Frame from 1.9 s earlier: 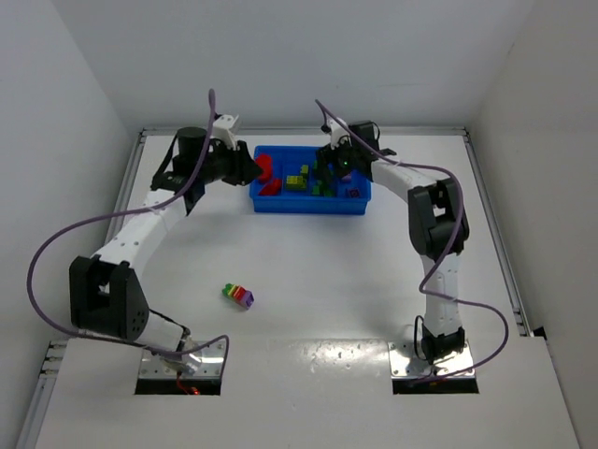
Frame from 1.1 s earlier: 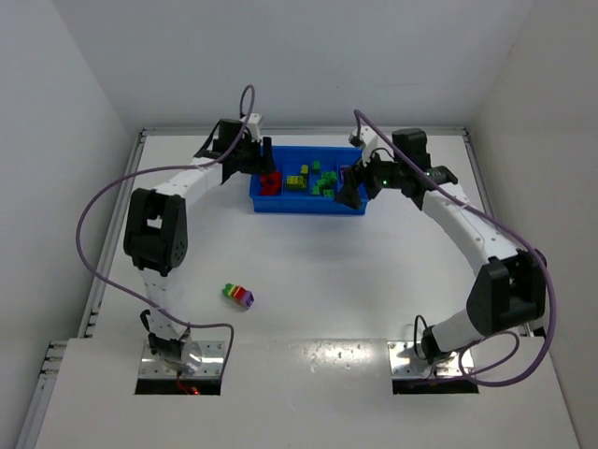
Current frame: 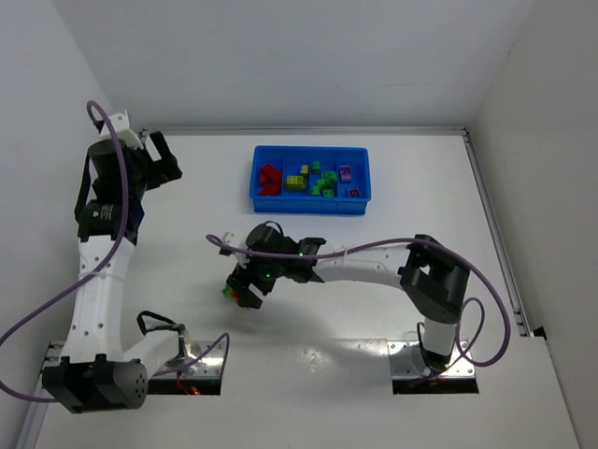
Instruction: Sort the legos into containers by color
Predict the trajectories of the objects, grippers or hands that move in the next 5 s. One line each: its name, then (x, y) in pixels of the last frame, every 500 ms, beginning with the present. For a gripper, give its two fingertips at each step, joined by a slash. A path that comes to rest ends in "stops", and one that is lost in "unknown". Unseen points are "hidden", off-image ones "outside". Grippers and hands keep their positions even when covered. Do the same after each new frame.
green lego brick: (229, 290) (229, 290) (253, 269) (276, 244) (283, 228) (289, 213) (291, 206) (292, 206) (296, 184) (317, 186) (307, 205)
lime curved lego brick: (234, 293) (234, 293) (258, 273) (283, 247) (290, 231) (296, 215) (297, 210) (297, 210) (302, 191) (322, 191) (312, 211)
red lego brick: (240, 295) hidden (285, 259) (291, 249) (299, 232) (304, 217) (306, 212) (306, 212) (332, 235) (349, 235) (341, 239)
purple and orange lego piece: hidden hidden hidden hidden hidden (312, 221) (312, 220) (312, 220) (338, 244) (355, 244) (339, 251)
robot's left gripper: (136, 168)/(172, 158) (132, 178)/(170, 167) (152, 185)/(188, 181) (246, 210)/(258, 213) (269, 193)/(269, 203) (282, 198)/(282, 211) (289, 197)/(285, 209) (295, 207)/(293, 211) (298, 191)/(297, 196) (318, 187)/(318, 192) (307, 210)/(307, 215)
robot's right gripper: (240, 302)/(252, 278) (233, 305)/(247, 282) (264, 297)/(269, 288) (291, 245)/(295, 234) (297, 234)/(299, 226) (302, 224)/(302, 220) (302, 222)/(302, 219) (302, 222)/(303, 217) (326, 244)/(329, 238) (346, 244)/(350, 237) (335, 249)/(340, 244)

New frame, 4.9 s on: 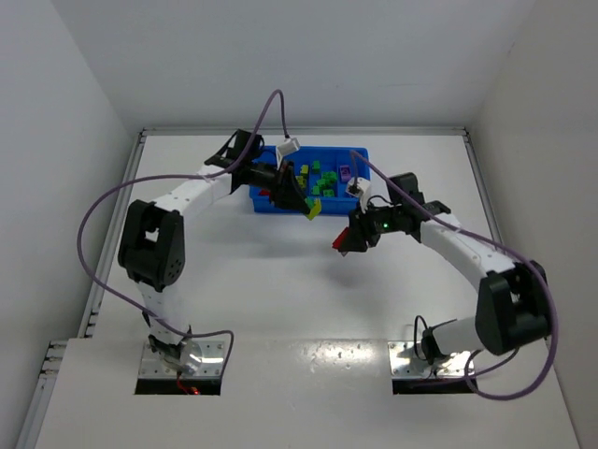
green lego brick: (309, 204) (298, 209) (299, 213) (302, 214) (302, 192) (305, 171) (314, 143) hidden hidden hidden (326, 174)
lime curved lego brick: (314, 210) (305, 214) (305, 218) (307, 220) (313, 231) (323, 227) (309, 198) (311, 194) (309, 189) (301, 177) (297, 168)
red lego brick: (341, 239) hidden (286, 280) stops
purple and orange lego piece: (348, 247) (312, 265) (283, 286) stops
robot's left gripper: (311, 206)/(311, 211) (298, 211)/(298, 217) (302, 214)/(301, 219) (306, 216)/(305, 221) (305, 195)/(304, 201) (307, 170)/(310, 175) (313, 138)/(318, 144) (317, 171)/(325, 176) (315, 153)/(331, 164) (231, 74)/(260, 84) (227, 157)/(249, 164)
robot's right gripper: (339, 247)/(343, 241) (322, 235)/(329, 224) (314, 222)/(318, 208) (306, 218)/(306, 211) (314, 228)/(314, 221) (323, 227)/(325, 219) (308, 193)/(311, 187) (310, 189)/(314, 183) (313, 189)/(316, 183) (299, 170)/(304, 166) (292, 156)/(298, 152)

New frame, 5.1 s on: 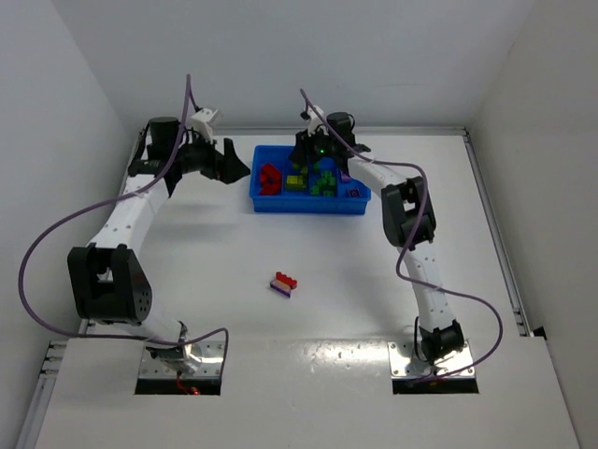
red lego brick: (286, 280) (286, 280) (286, 280) (287, 279) (292, 274) (300, 258) (321, 219) (329, 215) (336, 216) (339, 217) hidden
purple and orange lego piece: (280, 288) (280, 288) (280, 288) (282, 287) (289, 282) (297, 266) (318, 230) (326, 225) (332, 226) stops
robot's left gripper: (229, 161)/(250, 171) (268, 233)/(273, 257) (280, 265)/(271, 296) (292, 266)/(276, 292) (290, 271)/(283, 283) (299, 246)/(295, 260) (313, 217)/(312, 233) (323, 211)/(321, 228) (328, 213)/(326, 229) stops
robot's right gripper: (289, 157)/(298, 151) (310, 154)/(325, 144) (354, 179)/(371, 165) (369, 180)/(387, 166) (375, 182)/(393, 170) (352, 198)/(362, 192) (338, 211)/(338, 211) (335, 214)/(335, 215) (330, 211)/(330, 212) stops

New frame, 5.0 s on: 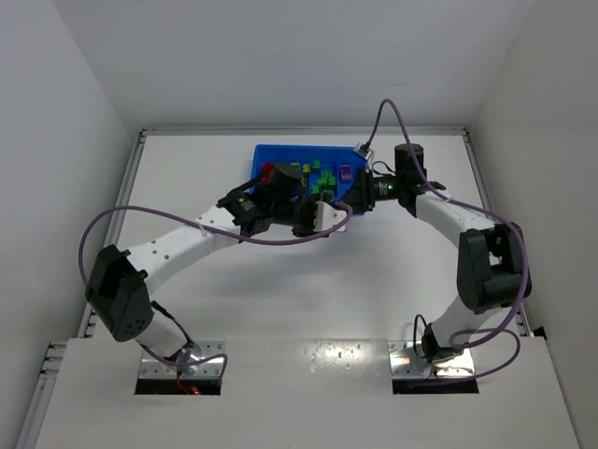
red lego brick: hidden hidden hidden hidden hidden hidden (332, 199) (335, 193) (332, 192) (330, 191) (331, 185)
purple and orange lego piece: (335, 226) hidden hidden hidden hidden hidden (334, 209) (338, 203) stops
robot's left gripper: (329, 211)/(327, 228) (327, 209)/(326, 226) (322, 200)/(322, 217) (321, 205)/(320, 222) (327, 205)/(326, 222) (327, 204)/(326, 221) (301, 184)/(314, 214) (318, 186)/(320, 198) (326, 191)/(325, 201) (330, 200)/(330, 210) (330, 202)/(330, 207)
robot's right gripper: (330, 212)/(330, 212) (332, 216)/(332, 217) (334, 219)/(337, 221) (333, 209)/(336, 210) (331, 211)/(334, 212) (330, 209)/(331, 209) (336, 201)/(337, 201) (340, 195)/(340, 194) (339, 195)/(339, 192) (334, 193)/(333, 190) (334, 189)/(334, 186)

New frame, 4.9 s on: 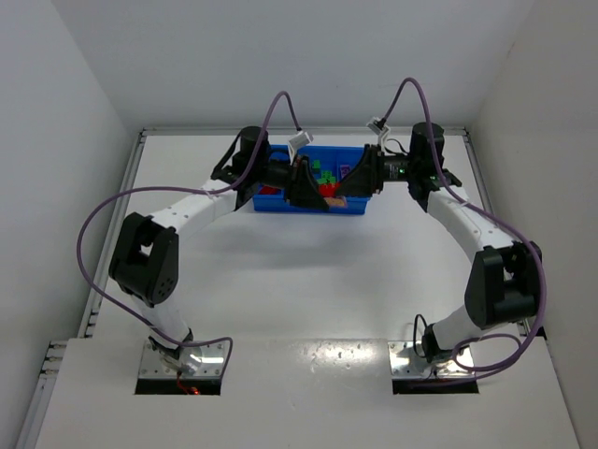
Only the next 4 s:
red lego brick: (329, 190) (343, 163) (321, 148) (279, 155) hidden hidden hidden hidden (269, 169)
purple and orange lego piece: (335, 202) (328, 212) (283, 185) (247, 177) (272, 174) (311, 170) (347, 169) (351, 177) (351, 179)
robot's left gripper: (330, 202)/(330, 207) (325, 213)/(324, 217) (281, 194)/(284, 199) (238, 181)/(245, 184) (229, 181)/(237, 184) (281, 176)/(287, 181) (342, 169)/(348, 174) (338, 168)/(357, 179) (300, 147)/(322, 158)
robot's right gripper: (334, 190)/(334, 187) (344, 166)/(347, 163) (333, 146)/(338, 144) (277, 154)/(282, 152) (266, 171)/(281, 165) (339, 127)/(366, 118) (400, 195)/(434, 185) (414, 193)/(449, 184) (390, 181)/(420, 176)

